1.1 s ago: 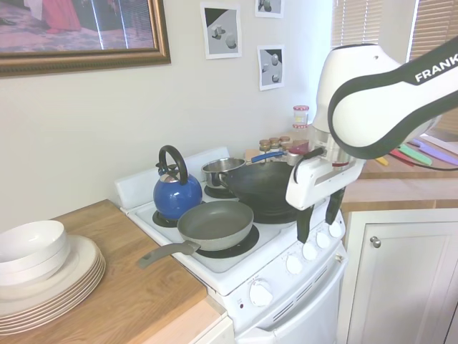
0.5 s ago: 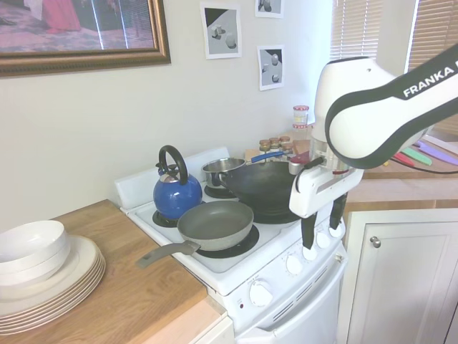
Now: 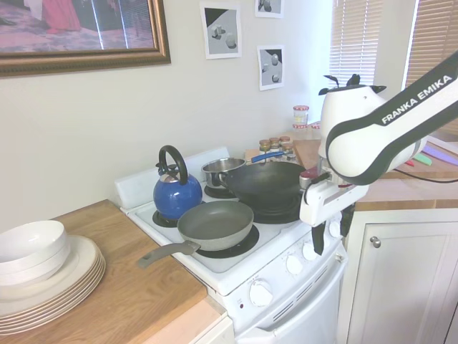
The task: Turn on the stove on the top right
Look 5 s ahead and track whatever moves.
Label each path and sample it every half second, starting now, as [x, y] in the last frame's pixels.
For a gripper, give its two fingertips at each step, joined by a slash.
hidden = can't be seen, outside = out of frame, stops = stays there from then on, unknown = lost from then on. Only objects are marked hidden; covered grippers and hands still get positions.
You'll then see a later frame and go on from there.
gripper: [342, 235]/[321, 250] [343, 241]/[326, 254] [338, 241]/[329, 247] [335, 243]/[334, 244] [337, 240]/[337, 240] [333, 234]/[333, 234] [330, 233]/[330, 233] [329, 234]/[329, 234] [323, 238]/[323, 238] [320, 246]/[320, 246] [322, 247]/[322, 247]

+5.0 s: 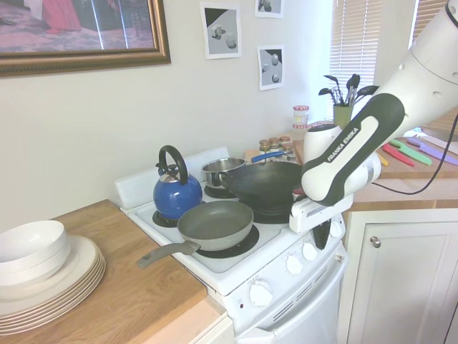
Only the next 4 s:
gripper: [322, 247]/[322, 247] [325, 250]/[325, 250] [325, 254]/[325, 254] [332, 256]/[332, 256] [330, 254]/[330, 254] [337, 249]/[337, 249] [339, 247]/[339, 247] [342, 246]/[335, 250] [344, 243]/[328, 252]

